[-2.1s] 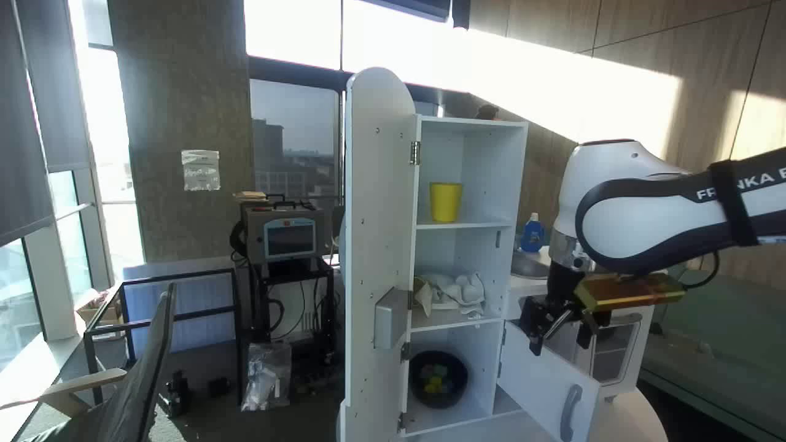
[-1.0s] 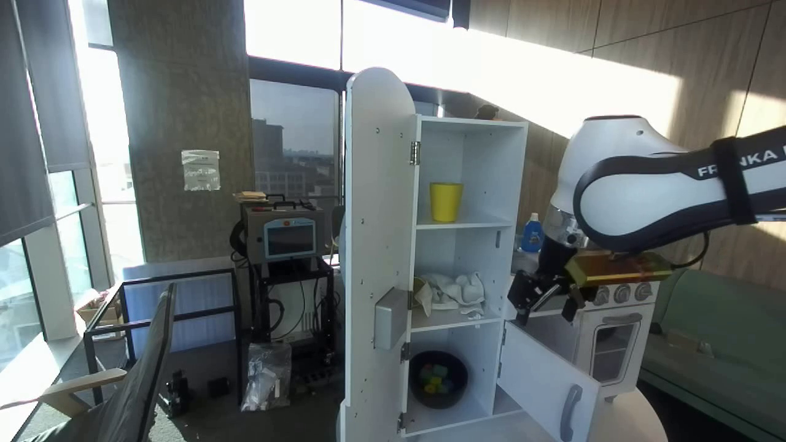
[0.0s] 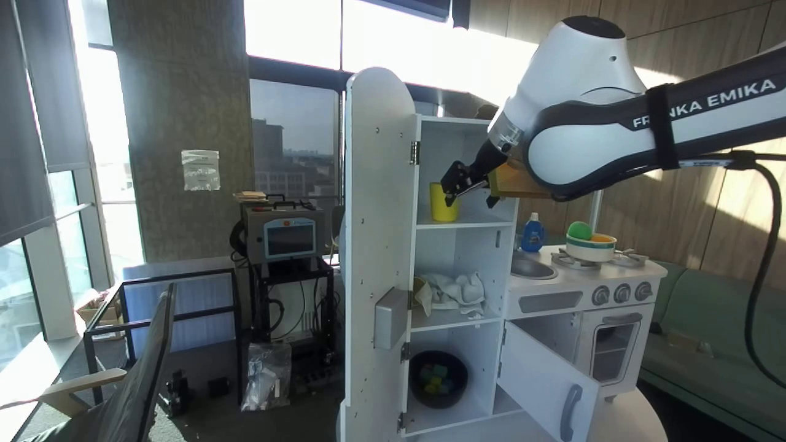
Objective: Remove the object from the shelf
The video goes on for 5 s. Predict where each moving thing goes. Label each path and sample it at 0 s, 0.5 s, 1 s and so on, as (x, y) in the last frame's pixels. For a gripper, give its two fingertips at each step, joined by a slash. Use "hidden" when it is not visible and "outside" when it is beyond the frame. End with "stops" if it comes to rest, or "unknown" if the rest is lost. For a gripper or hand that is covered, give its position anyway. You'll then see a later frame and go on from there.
yellow cup: (446, 203) (446, 203) (446, 203) (443, 201) (443, 200) (472, 207) (533, 238) (569, 248) (557, 234) (538, 230) (551, 239)
gripper: (488, 204)/(449, 203) (475, 194)/(437, 194) (466, 197)/(430, 197) (457, 197)/(429, 197) (458, 195)/(429, 194) (487, 201)/(456, 200) (541, 211)/(507, 210) (607, 253)/(568, 249) (569, 229)/(534, 228) (552, 224)/(521, 223) (568, 236)/(536, 236)

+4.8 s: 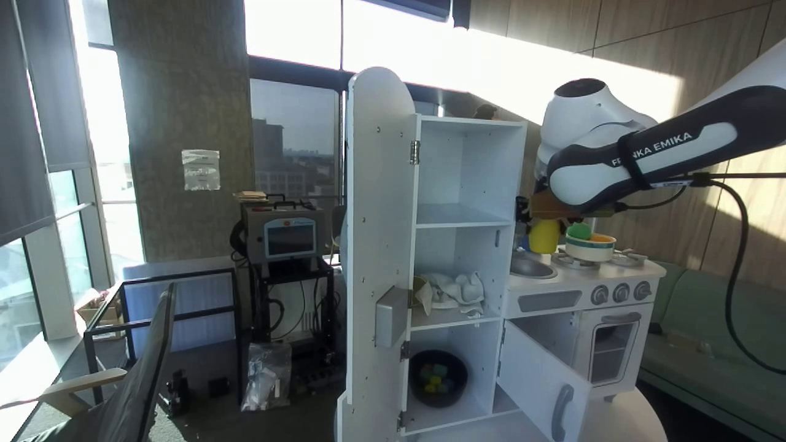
yellow cup: (544, 235) (556, 244) (541, 246) (530, 255) (528, 261) (526, 266) stops
gripper: (560, 230)/(529, 231) (575, 243)/(544, 242) (553, 242)/(524, 240) (542, 255)/(515, 253) (543, 262)/(511, 259) (552, 254)/(518, 250) (565, 239)/(531, 234) (568, 243)/(533, 239) (598, 235)/(562, 232) (600, 223)/(566, 220) (592, 226)/(559, 223)

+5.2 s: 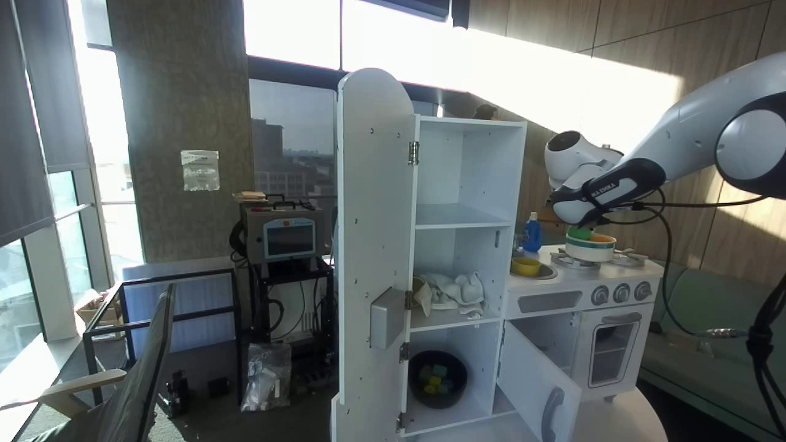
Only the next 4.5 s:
green toy fruit: (580, 232) (580, 231) (587, 221) (552, 223) (523, 227) (537, 241) (531, 247) (526, 254) (526, 264) (526, 264)
gripper: (592, 227)/(560, 224) (590, 230)/(575, 229) (592, 216)/(585, 215) (555, 200)/(549, 199) (526, 223)/(520, 221) (545, 239)/(538, 237) (536, 243)/(529, 242) (536, 249)/(521, 246) (549, 246)/(518, 238) (561, 243)/(529, 235)

